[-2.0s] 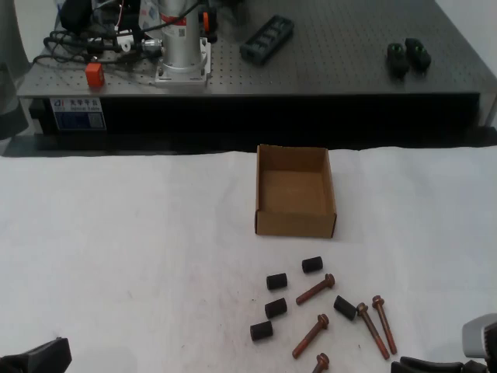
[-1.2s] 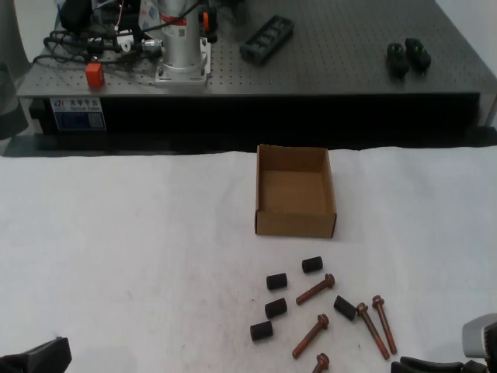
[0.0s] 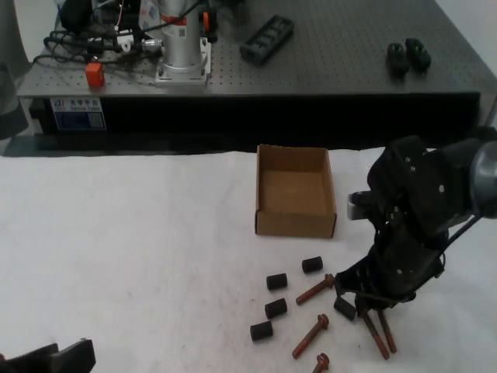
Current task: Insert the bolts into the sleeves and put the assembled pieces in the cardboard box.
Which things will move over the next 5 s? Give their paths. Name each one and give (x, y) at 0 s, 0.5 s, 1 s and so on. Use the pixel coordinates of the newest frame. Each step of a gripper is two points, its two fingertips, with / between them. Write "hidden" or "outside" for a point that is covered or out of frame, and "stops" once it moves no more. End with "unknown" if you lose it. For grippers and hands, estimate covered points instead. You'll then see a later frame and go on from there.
rusty bolt: (384, 324) (387, 325) (387, 325) (389, 314) (403, 285) (431, 256) (449, 236) (449, 236) (445, 221) (416, 147) (363, 84)
black sleeve: (262, 331) (262, 331) (262, 331) (262, 331) (262, 331) (262, 331) (262, 331) (262, 331) hidden hidden (309, 203)
left gripper: (91, 344)/(54, 346) (91, 344)/(54, 346) (91, 344)/(54, 346) (105, 336)/(71, 335) (155, 326)/(126, 320) (224, 336)/(204, 320) (268, 344)/(257, 322) (264, 345)/(257, 324) (262, 330)/(257, 315) (285, 276)/(278, 266) (319, 220)/(311, 211)
right gripper: (361, 311)/(391, 299) (385, 298)/(415, 291) (380, 318)/(404, 315) (385, 310)/(395, 309) (398, 280)/(408, 278) (425, 249)/(434, 245) (443, 228)/(451, 222) (443, 228)/(451, 222) (440, 213)/(448, 207) (413, 139)/(420, 131) (362, 76)/(369, 66)

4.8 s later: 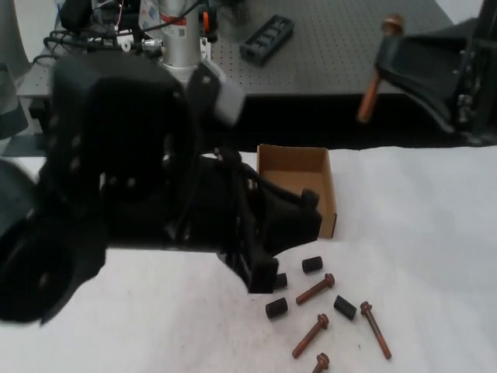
rusty bolt: (379, 68) (339, 108) (322, 132) (319, 143) (304, 110) (288, 84) hidden hidden (309, 211) stops
black sleeve: (308, 206) (311, 199) (313, 199) (311, 200) (298, 138) (283, 47) hidden (311, 204) stops
left gripper: (317, 221)/(308, 213) (322, 218)/(314, 209) (323, 218)/(315, 209) (321, 219)/(313, 210) (310, 154)/(299, 146) (299, 84)/(286, 77) (313, 144)/(302, 141) (317, 208)/(304, 204) (292, 162)/(266, 158) (253, 230)/(241, 218) (244, 287)/(254, 266)
right gripper: (378, 61)/(386, 51) (337, 99)/(344, 89) (318, 124)/(325, 114) (315, 145)/(321, 133) (356, 123)/(363, 107) (439, 91)/(447, 74) (463, 145)/(471, 131) (464, 145)/(472, 131) (410, 246)/(440, 253) (368, 329)/(390, 321) (371, 326)/(384, 320)

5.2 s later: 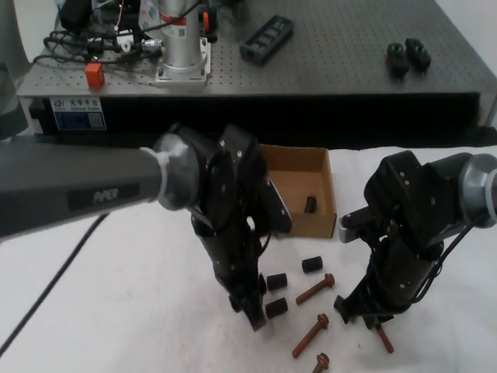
rusty bolt: (377, 326) (377, 327) (377, 327) (366, 307) (355, 288) (338, 220) (324, 192) (317, 187) (317, 188) (315, 195) (305, 168)
black sleeve: (276, 309) (285, 302) hidden hidden hidden hidden (306, 239) (306, 241) (306, 238) (308, 235) hidden
black sleeve: (276, 281) (280, 281) hidden hidden (293, 270) stops
black sleeve: (345, 308) (345, 308) (345, 308) (339, 307) (333, 306) stops
left gripper: (241, 309)/(259, 286) (261, 317)/(272, 293) (278, 315)/(280, 298) (274, 293)/(272, 279) (270, 271)/(265, 260) (294, 275)/(288, 264) (309, 261)/(302, 251) (314, 249)/(307, 241) (314, 245)/(307, 237) (317, 235)/(310, 226) (312, 174)/(303, 167)
right gripper: (372, 324)/(382, 319) (371, 324)/(381, 319) (371, 324)/(381, 319) (360, 302)/(370, 297) (349, 280)/(358, 274) (332, 211)/(340, 203) (319, 180)/(327, 171) (312, 172)/(320, 163) (312, 173)/(320, 163) (309, 182)/(317, 171) (338, 171)/(347, 155)

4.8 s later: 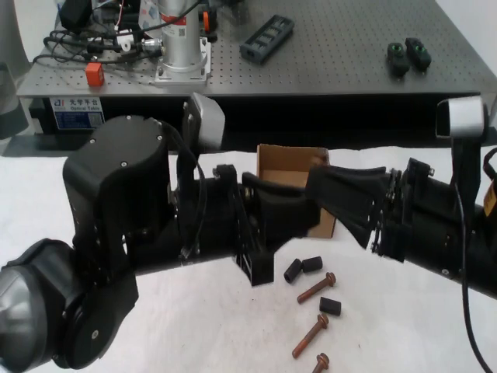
rusty bolt: (312, 200) (295, 119) (294, 183) (291, 192) (288, 200) (288, 200) (288, 200) (288, 200) hidden hidden hidden
black sleeve: hidden (297, 111) (296, 176) (293, 186) (290, 195) (290, 195) (290, 195) (290, 195) hidden hidden hidden
black sleeve: (330, 306) (330, 306) (330, 306) (330, 306) (330, 306) (330, 306) (330, 306) (330, 306) hidden hidden (417, 200)
left gripper: (317, 214)/(310, 205) (305, 115)/(293, 110) (301, 179)/(290, 175) (293, 151)/(274, 147) (273, 143)/(249, 138) (223, 205)/(205, 198) (236, 228)/(216, 222) (259, 270)/(237, 265) (300, 327)/(281, 317) (320, 342)/(304, 329) (318, 331)/(308, 325)
right gripper: (307, 190)/(316, 175) (386, 142)/(394, 124) (398, 197)/(405, 183) (363, 229)/(378, 222) (333, 263)/(355, 261) (325, 296)/(343, 296) (327, 307)/(338, 298) (330, 313)/(334, 297) (364, 273)/(369, 261) (412, 220)/(419, 208) (411, 218)/(418, 208)

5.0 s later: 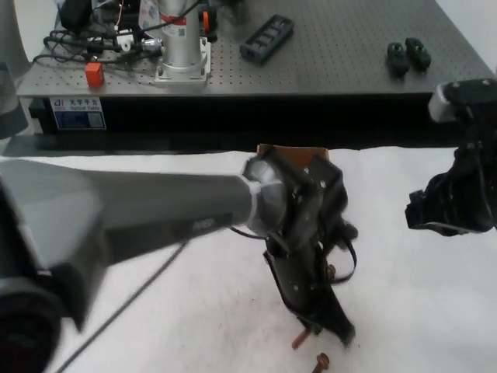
rusty bolt: (311, 328) (290, 166) (299, 175) (301, 183) (308, 202) (353, 144) (315, 138) (305, 162) (303, 187) (297, 200) (297, 200)
rusty bolt: (318, 368) (318, 368) (318, 368) (318, 368) (318, 368) (318, 368) hidden hidden hidden hidden (215, 288)
black sleeve: (417, 200) (343, 293) (312, 242) (301, 229) (308, 209) (354, 137) hidden hidden (303, 182) (299, 195) hidden
left gripper: (318, 331)/(308, 325) (295, 156)/(289, 150) (304, 160)/(297, 153) (308, 168)/(301, 161) (316, 187)/(310, 174) (307, 299)/(294, 285) (318, 364)/(299, 360) (321, 371)/(303, 371) (319, 371)/(305, 371) (290, 333)/(281, 329) (220, 283)/(211, 278)
right gripper: (411, 218)/(418, 208) (335, 316)/(342, 305) (301, 264)/(308, 254) (291, 251)/(298, 241) (298, 221)/(306, 211) (345, 148)/(354, 139) (310, 133)/(320, 128) (300, 159)/(310, 154) (297, 182)/(310, 182) (297, 163)/(312, 164) (302, 218)/(314, 205)

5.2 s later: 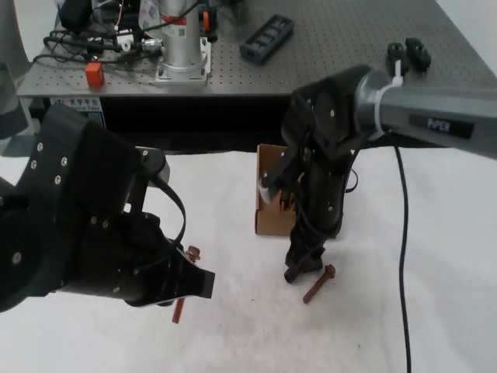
rusty bolt: (185, 284) (189, 293) (202, 291) (237, 217) (266, 171) (274, 175) (277, 180) (277, 179) (275, 175) (275, 173) (275, 171)
black sleeve: (312, 265) (312, 265) (312, 263) (321, 257) (297, 245) (275, 240) (273, 241) (272, 244) (271, 237) (272, 223) (272, 211)
left gripper: (191, 277)/(182, 272) (196, 285)/(187, 280) (208, 282)/(199, 276) (244, 210)/(236, 204) (272, 164)/(265, 158) (280, 167)/(273, 160) (283, 171)/(276, 164) (282, 170)/(275, 163) (281, 167)/(274, 160) stops
right gripper: (302, 270)/(313, 253) (308, 278)/(315, 259) (309, 271)/(315, 256) (317, 264)/(323, 253) (290, 256)/(297, 246) (268, 250)/(275, 240) (266, 253)/(273, 242) (265, 258)/(272, 247) (264, 251)/(271, 239) (265, 236)/(272, 225) (265, 225)/(272, 214)

